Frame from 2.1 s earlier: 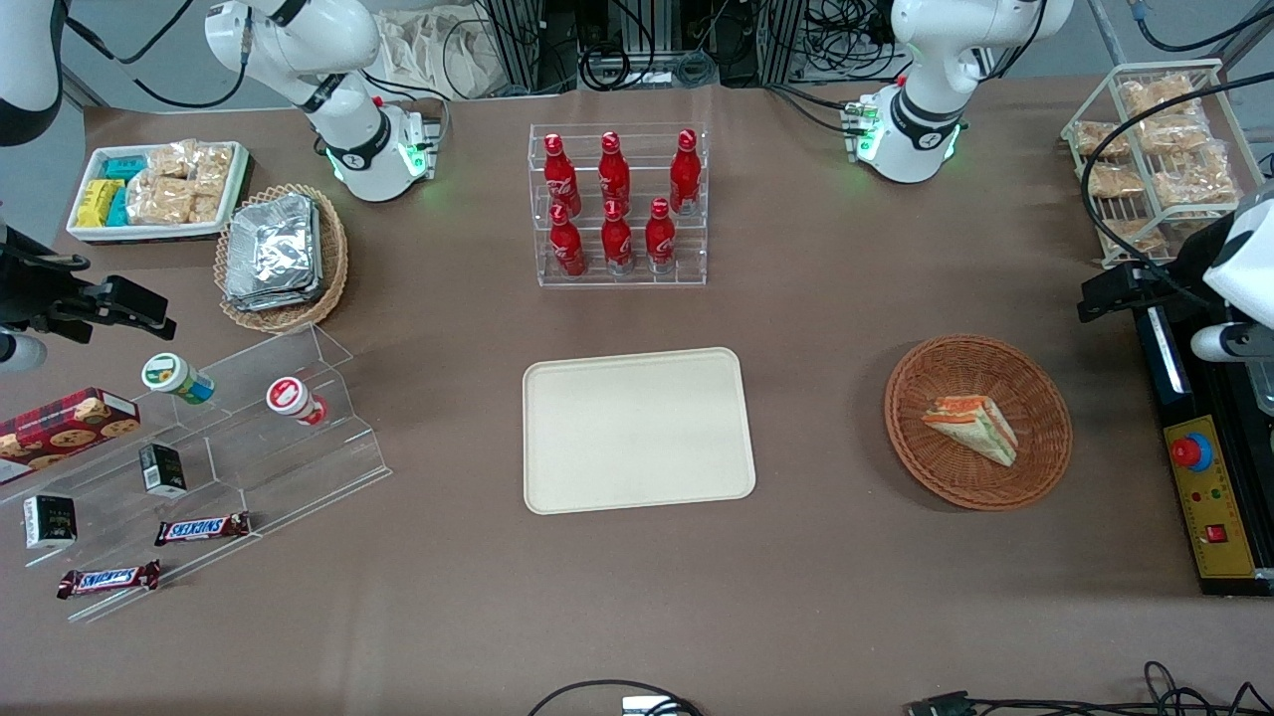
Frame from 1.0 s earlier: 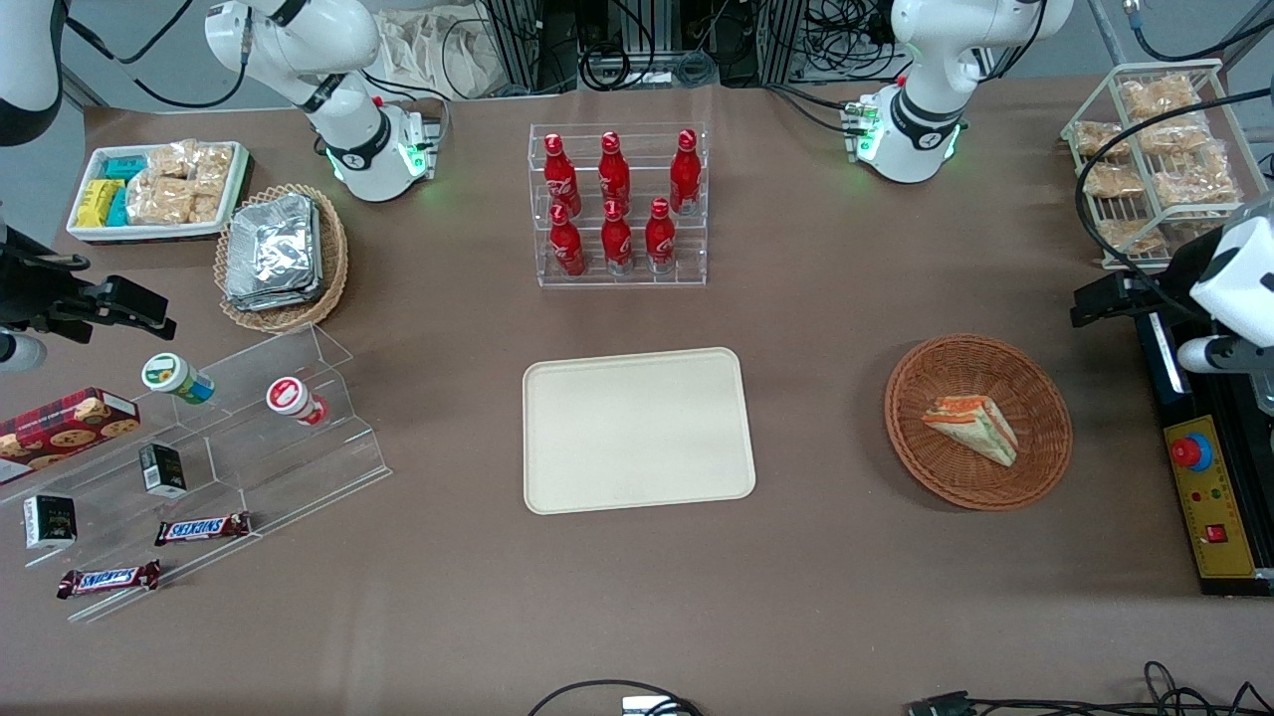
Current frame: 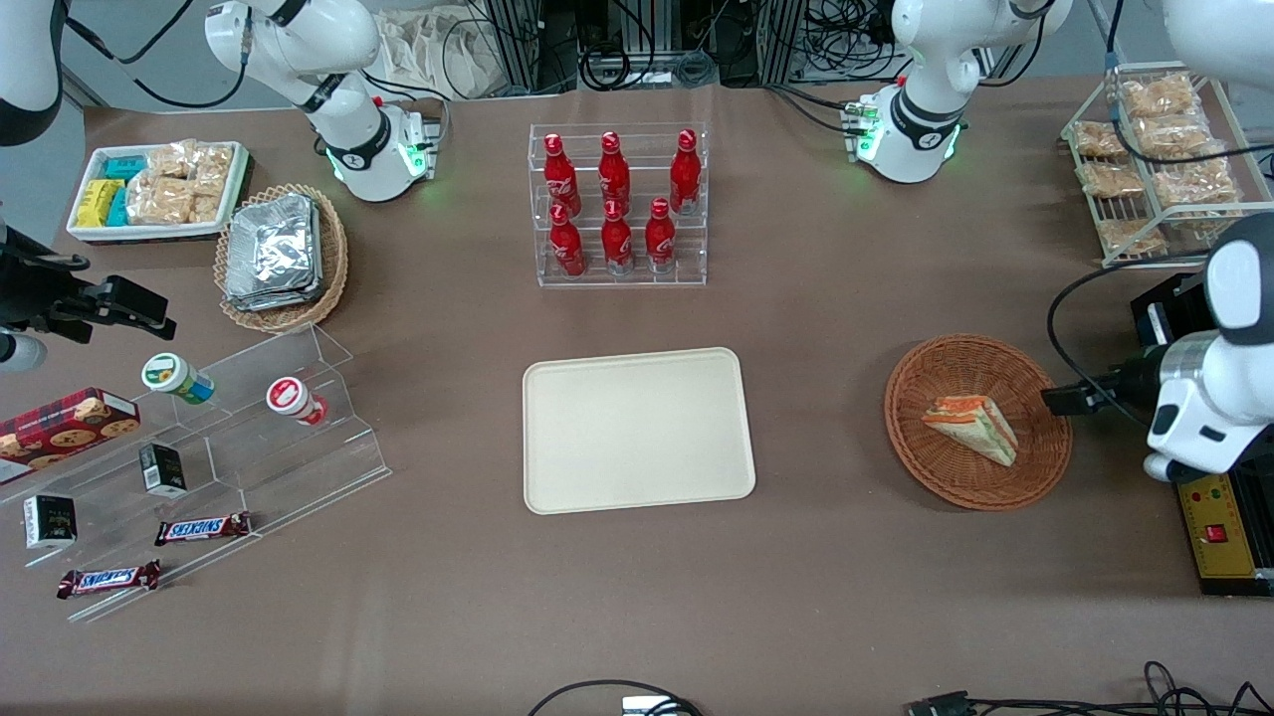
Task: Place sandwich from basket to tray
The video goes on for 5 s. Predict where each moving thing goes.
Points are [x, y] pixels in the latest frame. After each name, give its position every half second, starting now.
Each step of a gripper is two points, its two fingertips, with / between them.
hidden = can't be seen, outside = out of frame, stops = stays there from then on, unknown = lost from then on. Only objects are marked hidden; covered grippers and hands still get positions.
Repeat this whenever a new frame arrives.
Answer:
wrapped triangular sandwich: [971, 426] [971, 426] [971, 426] [971, 426] [971, 426] [974, 422] [964, 419] [917, 418] [863, 416] [780, 408] [747, 408]
gripper: [1047, 395]/[1109, 371] [1019, 418]/[1076, 395] [991, 441]/[1040, 415] [976, 447]/[1022, 421] [963, 444]/[1008, 418] [963, 439]/[994, 421] [983, 431]/[992, 426] [954, 425]/[962, 421] [855, 427]/[865, 425] [764, 427]/[773, 426] [731, 421]/[740, 421]

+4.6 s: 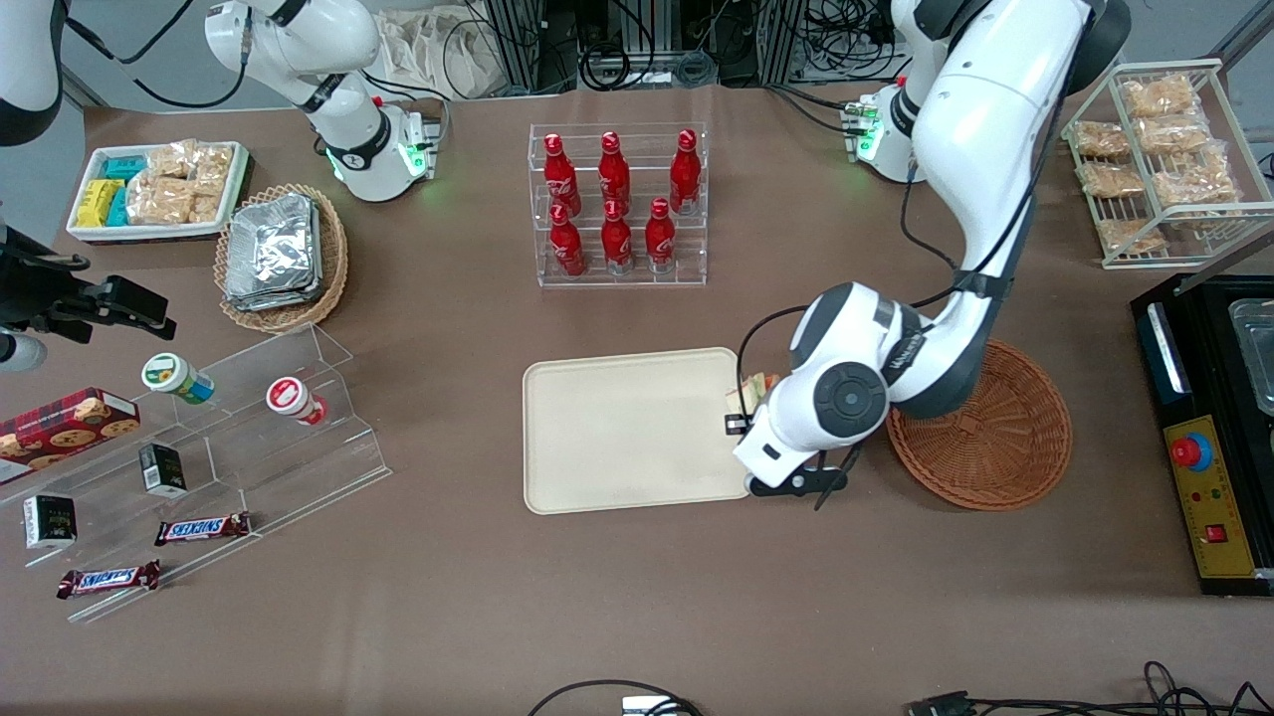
wrapped triangular sandwich: [757, 406] [743, 408] [729, 411] [722, 413] stops
gripper: [752, 428]/[761, 427] [728, 419]/[737, 419] [723, 415]/[732, 415] [710, 416]/[726, 417] [691, 421]/[742, 422] [704, 446]/[761, 446] [861, 436]/[928, 429] [1056, 349]/[1132, 345] [1072, 318]/[1147, 313] [1066, 290]/[1143, 285] [1042, 288]/[1122, 288]

